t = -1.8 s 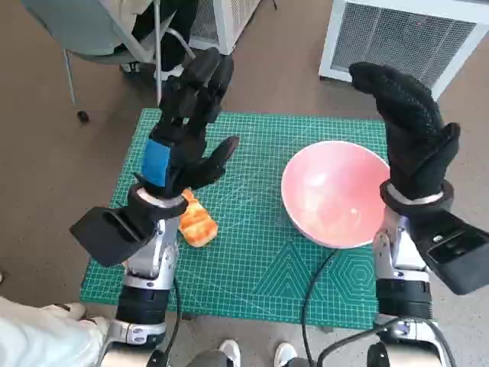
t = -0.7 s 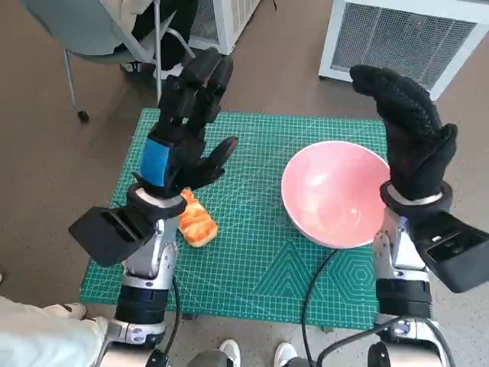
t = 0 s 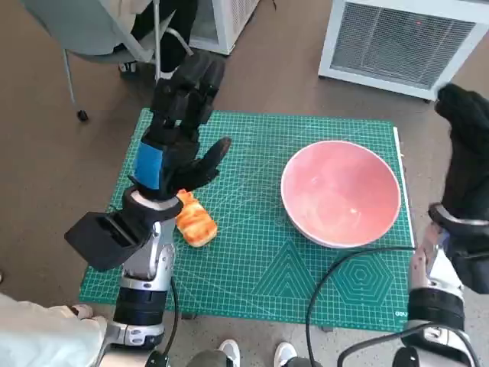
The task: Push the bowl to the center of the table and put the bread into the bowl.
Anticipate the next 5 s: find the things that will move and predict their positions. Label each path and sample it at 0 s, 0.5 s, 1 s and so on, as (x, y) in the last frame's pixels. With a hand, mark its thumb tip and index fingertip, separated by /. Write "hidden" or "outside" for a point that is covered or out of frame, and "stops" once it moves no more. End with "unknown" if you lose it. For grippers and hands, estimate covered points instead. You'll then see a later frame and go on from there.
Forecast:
pink bowl: (340, 194) (340, 194) (340, 194) (335, 192) (314, 187) (294, 185) (290, 184) stops
left: (228, 139)/(220, 58) (225, 138)/(215, 59) (224, 138)/(213, 60) (218, 138)/(207, 62) (206, 139)/(194, 63) (199, 145)/(182, 71) (193, 161)/(177, 84) (169, 188)/(176, 121) (168, 202)/(188, 145) (168, 216)/(200, 168) (167, 228)/(211, 189)
right: (487, 147)/(442, 89) (487, 168)/(449, 131) (450, 168)/(416, 150) (419, 161)/(389, 153) (398, 147)/(368, 141) (375, 135)/(345, 132) (378, 129)/(348, 127) (445, 91)/(397, 72) (456, 105)/(387, 73) (466, 120)/(378, 74) (474, 132)/(370, 75)

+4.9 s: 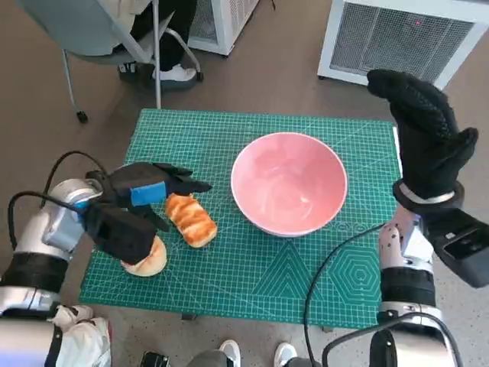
long striped bread roll: (191, 218) (190, 217) (190, 217) (192, 216) (194, 185) (212, 142) (248, 148) (272, 160) (278, 180) (294, 180) (274, 192)
left: (167, 228)/(210, 187) (168, 227)/(213, 195) (169, 227)/(216, 201) (172, 226)/(218, 205) (176, 198)/(219, 175) (197, 158)/(238, 128) (234, 165)/(274, 136) (258, 173)/(298, 143) (261, 186)/(303, 150) (234, 181)/(282, 130) (175, 200)/(221, 141)
right: (474, 131)/(370, 75) (474, 134)/(371, 77) (472, 135)/(371, 78) (467, 136)/(369, 80) (467, 138)/(369, 82) (469, 138)/(370, 82) (472, 140)/(371, 81) (476, 142)/(374, 82) (481, 144)/(378, 83) (479, 146)/(376, 84) (475, 148)/(374, 86)

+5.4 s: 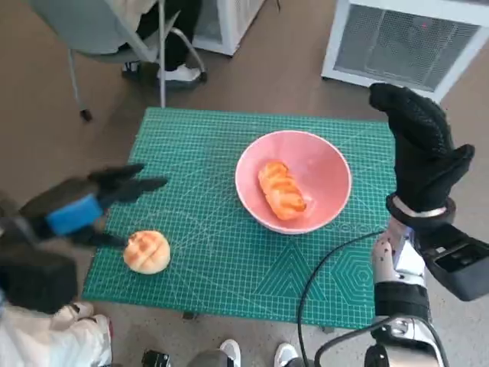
round bread bun: (143, 254) (143, 254) (143, 254) (143, 250) (145, 240) (146, 230) (183, 184) (228, 128) (280, 130) (309, 145) (304, 162)
left: (127, 244)/(167, 181) (131, 258)/(168, 199) (136, 273)/(169, 217) (140, 277)/(170, 226) (144, 265)/(172, 222) (149, 254)/(173, 218) (184, 208)/(211, 172) (228, 153)/(258, 115) (278, 154)/(309, 122) (306, 166)/(337, 138) (301, 176)/(332, 149)
right: (471, 148)/(372, 88) (464, 143)/(365, 88) (458, 139)/(358, 88) (455, 136)/(354, 88) (457, 136)/(355, 88) (458, 136)/(356, 88) (457, 135)/(355, 86) (455, 134)/(355, 83) (456, 133)/(355, 82) (458, 135)/(356, 81) (464, 137)/(362, 81)

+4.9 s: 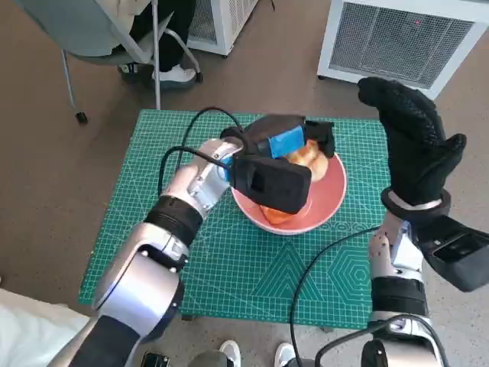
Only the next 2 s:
round bread bun: (306, 160) (297, 172) (309, 184) (312, 180) (312, 180)
left: (302, 177)/(332, 154) (299, 173)/(336, 132) (305, 152)/(322, 79) (264, 124)/(248, 38) (238, 115)/(223, 31)
right: (462, 138)/(361, 82) (472, 136)/(370, 79) (479, 133)/(372, 76) (487, 122)/(380, 61) (487, 116)/(376, 50)

